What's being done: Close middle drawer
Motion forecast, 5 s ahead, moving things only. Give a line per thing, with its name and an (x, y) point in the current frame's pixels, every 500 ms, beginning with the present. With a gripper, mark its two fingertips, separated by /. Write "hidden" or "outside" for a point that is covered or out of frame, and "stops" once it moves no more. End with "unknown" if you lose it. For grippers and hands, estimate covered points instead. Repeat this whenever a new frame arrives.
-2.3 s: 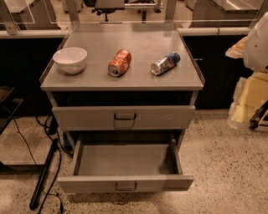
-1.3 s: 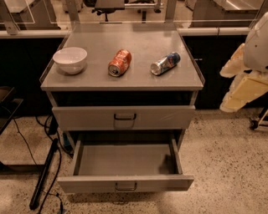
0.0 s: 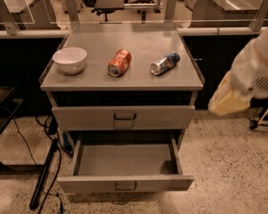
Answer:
robot gripper: (211, 106)/(215, 112) (197, 132)/(201, 138) (183, 159)/(186, 163) (181, 162)/(184, 167) (175, 173)/(178, 178) (173, 175)/(176, 179) (170, 179)/(173, 183) (166, 184)/(170, 187) (163, 188)/(166, 191) (159, 192)/(162, 195) (158, 190)/(161, 194)

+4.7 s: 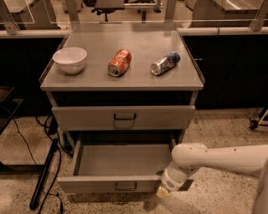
gray drawer with black handle: (126, 165) (126, 163) (126, 161) (126, 159) (126, 156) (126, 154) (126, 153) (126, 150) (126, 150) (126, 148) (126, 146)
robot gripper: (158, 193)/(161, 197) (158, 189)/(161, 192) (158, 184)/(160, 188) (157, 181)/(159, 185) (155, 180)/(157, 183) (155, 179)/(157, 183) (154, 175)/(156, 178) (154, 171)/(157, 174) (155, 171)/(157, 174) (150, 177)/(152, 180) (146, 182)/(148, 186)

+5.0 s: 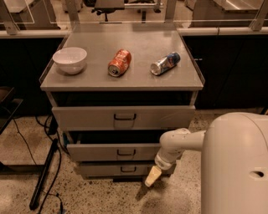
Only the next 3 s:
robot gripper: (146, 182)/(148, 186) (147, 182)/(149, 185) (151, 176)/(153, 179) (154, 169)/(157, 172) (155, 165)/(157, 168) (156, 161)/(158, 164) (155, 159)/(159, 163)

